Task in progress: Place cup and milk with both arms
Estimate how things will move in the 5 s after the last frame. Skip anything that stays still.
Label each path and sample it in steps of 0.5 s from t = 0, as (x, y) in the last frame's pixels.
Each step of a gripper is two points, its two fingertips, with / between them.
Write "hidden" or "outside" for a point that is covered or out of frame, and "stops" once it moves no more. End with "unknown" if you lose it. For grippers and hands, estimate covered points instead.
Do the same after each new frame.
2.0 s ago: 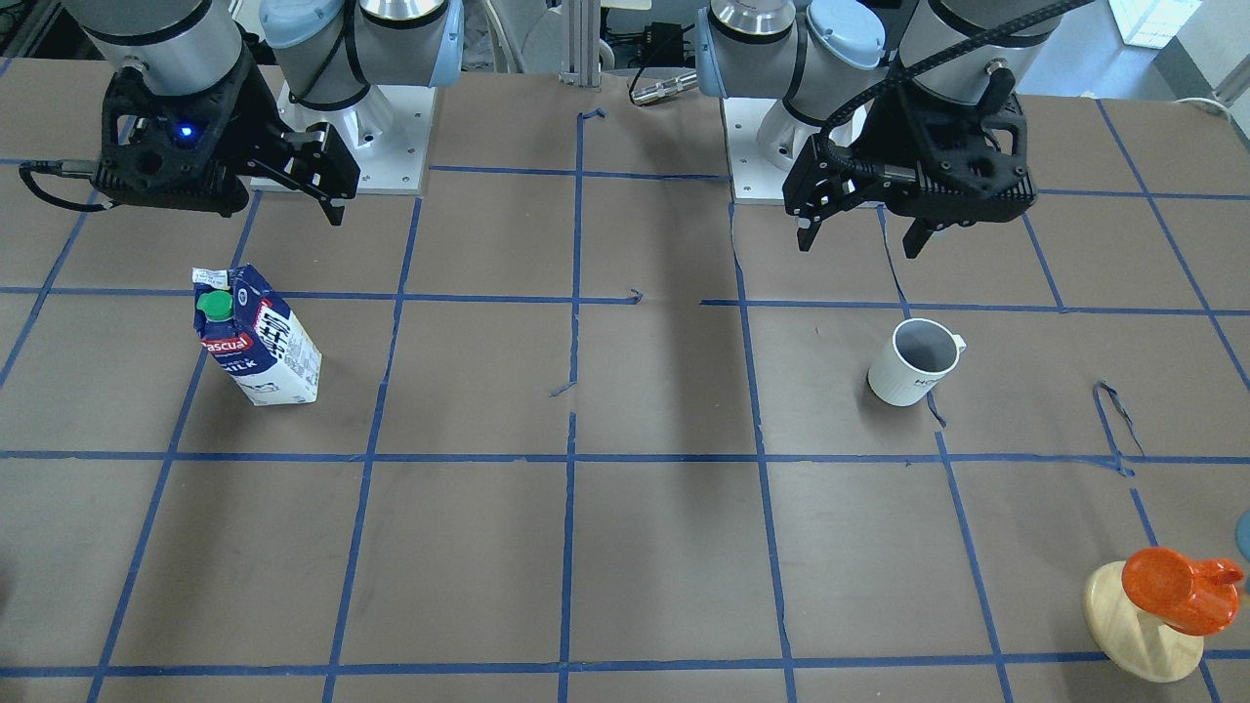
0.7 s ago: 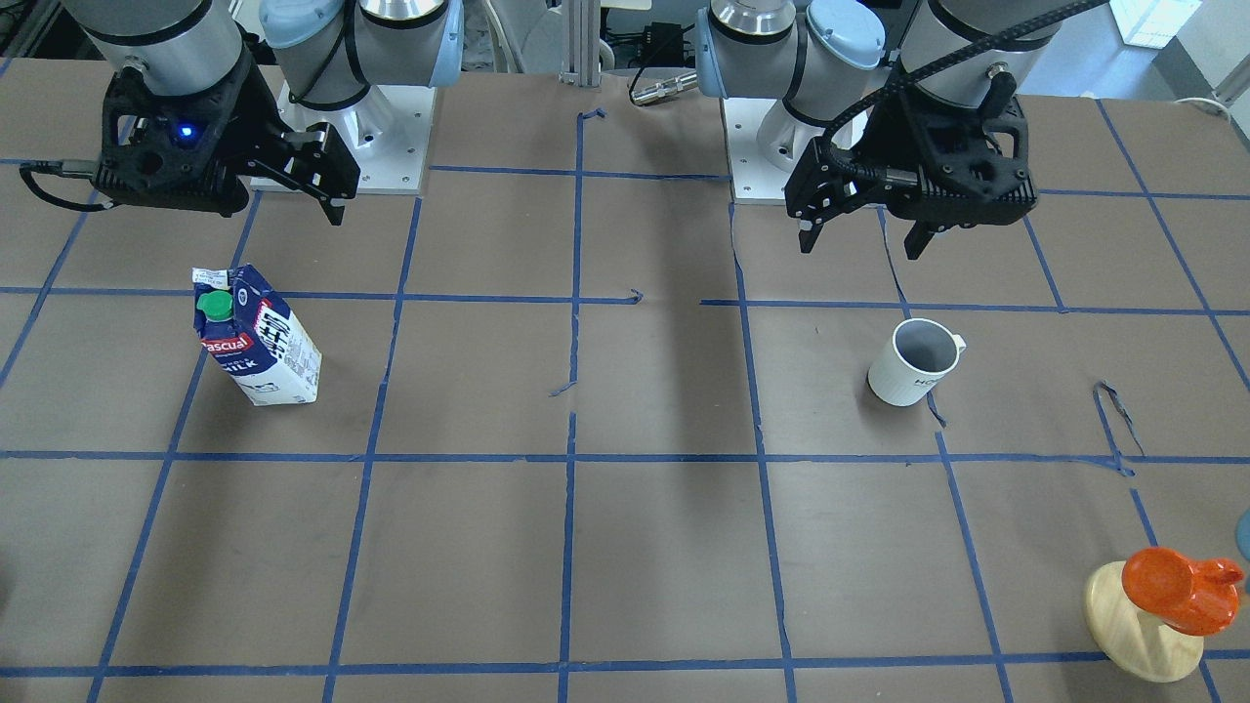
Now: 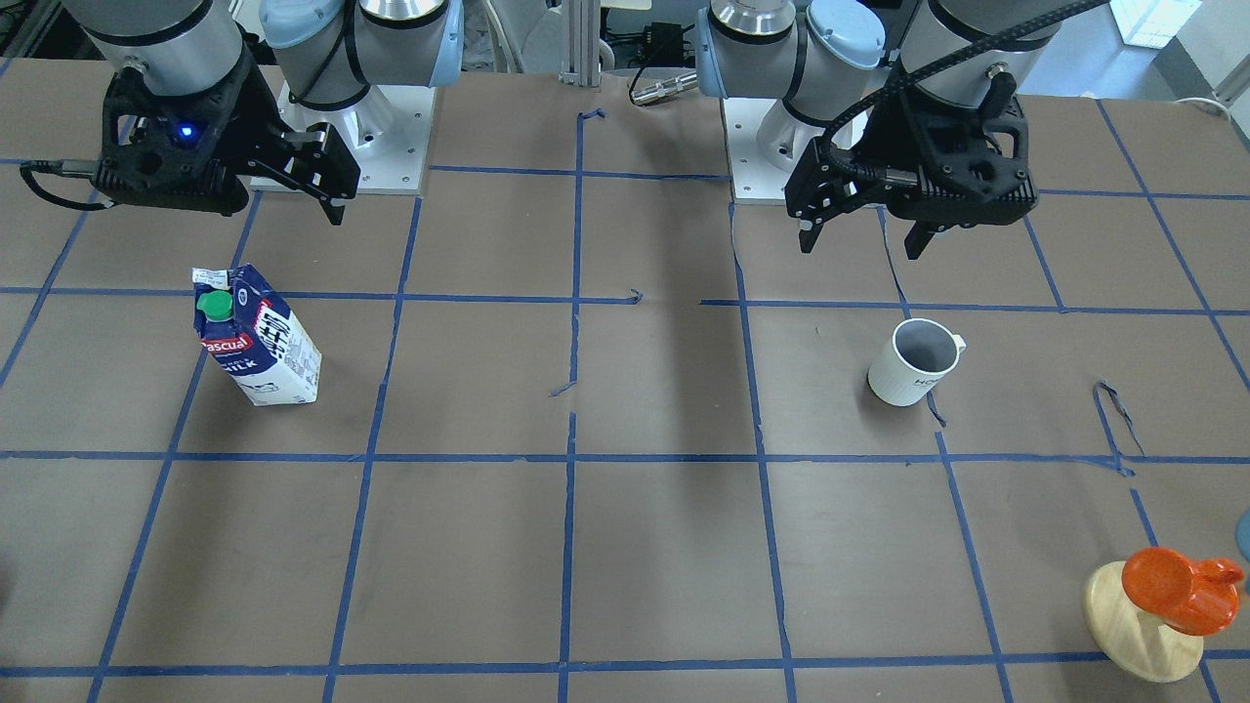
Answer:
white mug: (912, 363) (912, 363) (912, 363) (912, 363) (912, 364) (911, 365) (910, 367) (834, 380) (694, 368) (599, 360) (591, 364)
robot's left gripper: (904, 252)/(808, 247) (905, 251)/(808, 246) (911, 255)/(816, 249) (938, 320)/(860, 316) (920, 348)/(856, 343) (907, 352)/(861, 349) (888, 360)/(885, 360) (806, 369)/(802, 369) (646, 350)/(642, 350) (558, 347)/(554, 347) (569, 354)/(531, 355)
robot's right gripper: (337, 219)/(239, 211) (337, 219)/(239, 211) (335, 218)/(237, 211) (326, 208)/(227, 200) (289, 245)/(193, 244) (261, 288)/(172, 287) (257, 299)/(174, 298) (258, 300)/(176, 303) (256, 312)/(174, 318) (257, 319)/(178, 326) (254, 321)/(188, 327)

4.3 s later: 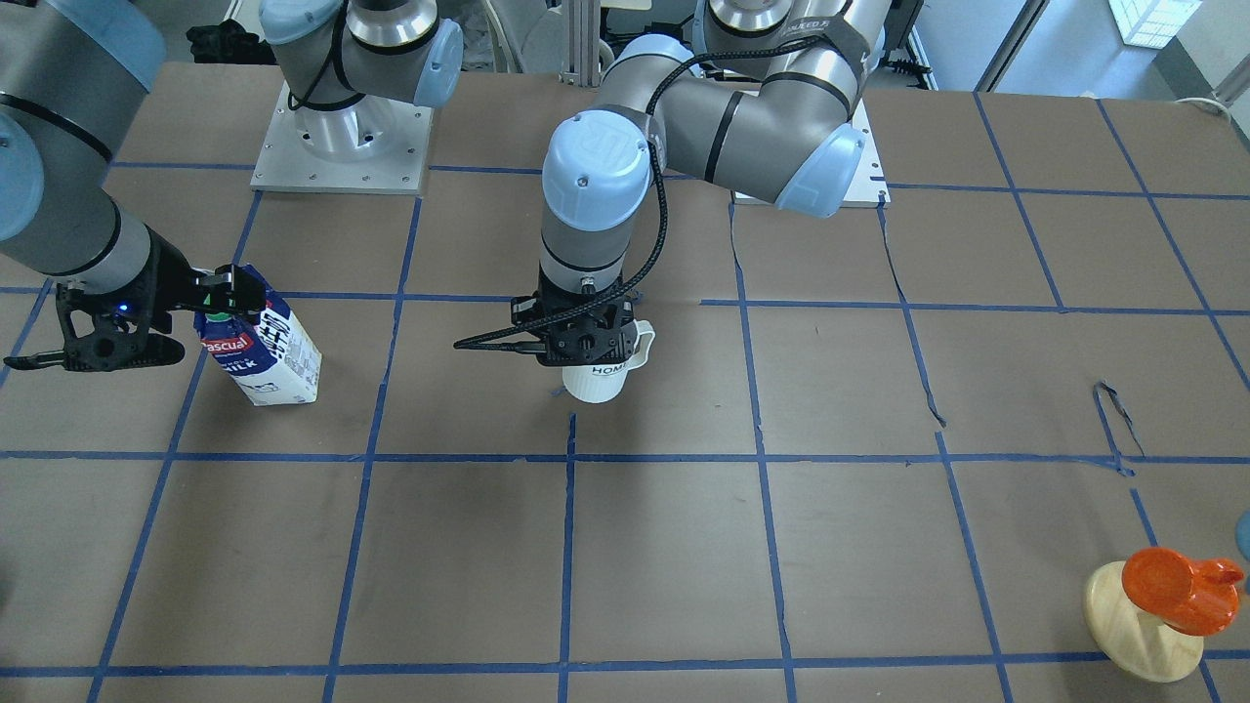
white mug: (602, 359) (593, 363) (585, 366) stops
blue and white milk carton: (258, 340) (255, 342) (252, 344) (256, 347) (307, 355) (359, 364) (409, 363) (458, 361) (486, 359) (494, 359) (500, 360)
robot's left gripper: (572, 346)/(568, 346) (561, 353)/(542, 354) (586, 355)/(514, 355) (668, 304)/(577, 296) (816, 237)/(725, 229) (883, 249)/(790, 241) stops
robot's right gripper: (257, 318)/(176, 325) (256, 320)/(183, 327) (244, 324)/(203, 328) (232, 326)/(202, 328) (238, 327)/(208, 328) (332, 336)/(302, 334) (433, 353)/(403, 352) (468, 343)/(439, 343) (489, 340)/(460, 341) stops

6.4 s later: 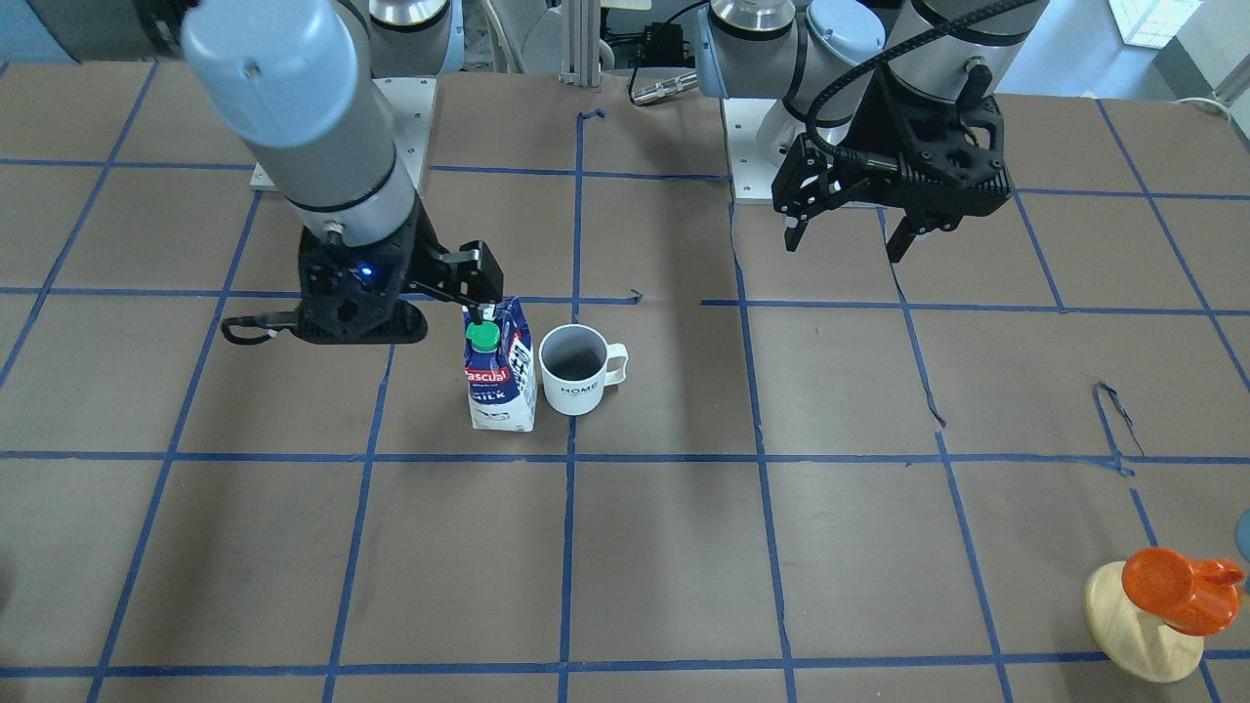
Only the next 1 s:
robot's right gripper: (477, 318)/(387, 320) (372, 269)/(270, 258) (358, 256)/(256, 249)

